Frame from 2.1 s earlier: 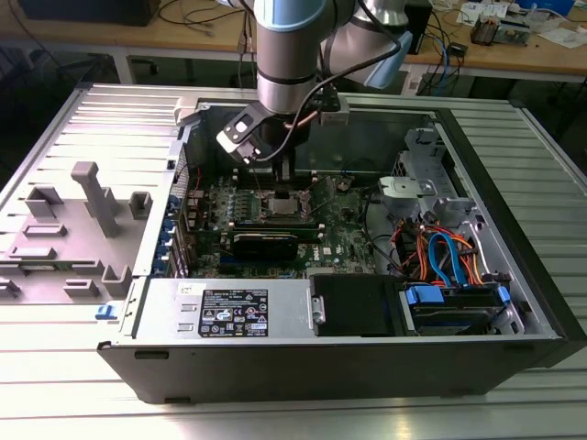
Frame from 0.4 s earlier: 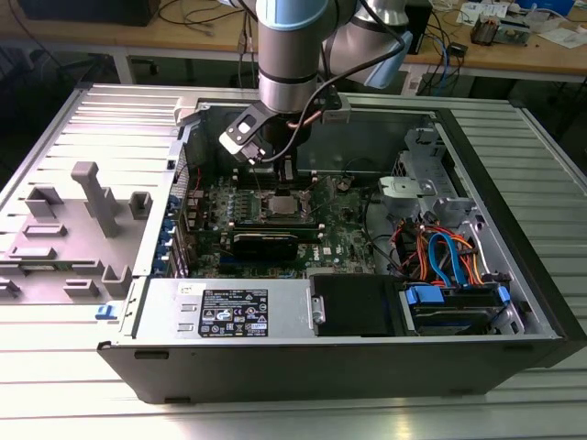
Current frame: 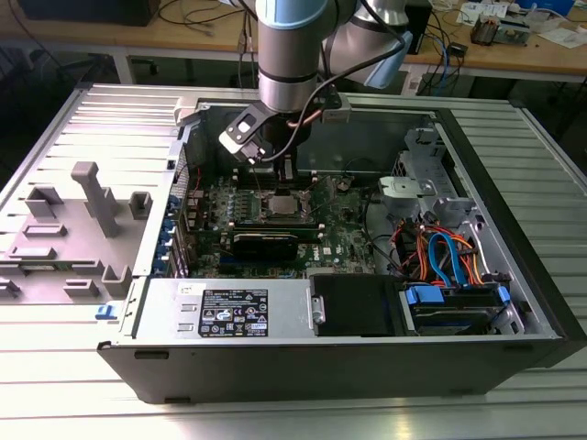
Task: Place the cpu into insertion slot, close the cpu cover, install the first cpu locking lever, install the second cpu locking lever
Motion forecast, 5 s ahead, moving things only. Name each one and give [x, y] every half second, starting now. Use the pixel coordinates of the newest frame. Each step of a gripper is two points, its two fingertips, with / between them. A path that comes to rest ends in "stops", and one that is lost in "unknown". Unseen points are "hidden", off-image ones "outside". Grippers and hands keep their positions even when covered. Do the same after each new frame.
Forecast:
gripper: [282, 194]/[282, 194] [282, 192]/[282, 192] [282, 190]/[282, 190] [286, 190]/[286, 190] [287, 187]/[287, 186] [288, 185]/[288, 185] [288, 184]/[288, 184] stops

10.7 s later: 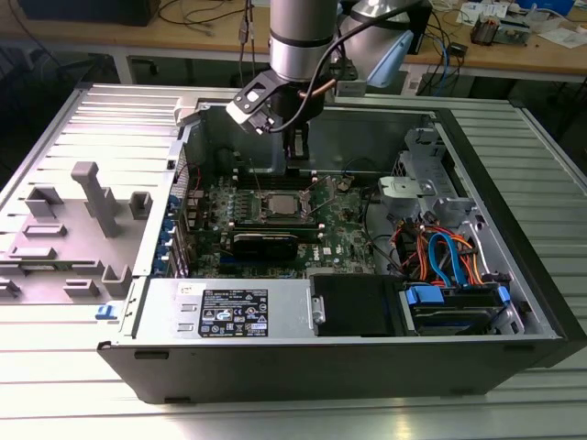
gripper: [291, 175]/[291, 175] [291, 175]/[291, 175] [292, 173]/[292, 172] [292, 172]/[292, 172] [293, 172]/[293, 172] [294, 172]/[294, 172] [297, 170]/[297, 170] [316, 171]/[316, 171] [334, 171]/[334, 171] [345, 172]/[345, 172] [349, 178]/[349, 177]

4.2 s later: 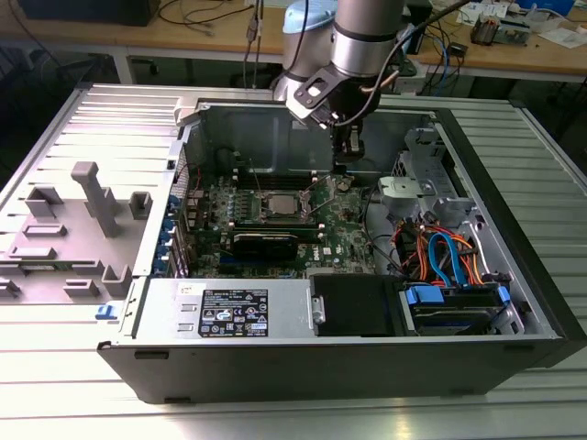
gripper: [339, 172]/[339, 171] [348, 174]/[348, 174] [349, 180]/[349, 179] [348, 186]/[348, 185] [340, 190]/[340, 189] [338, 190]/[338, 190] [338, 190]/[338, 190] [334, 190]/[334, 190] [333, 191]/[332, 190] stops

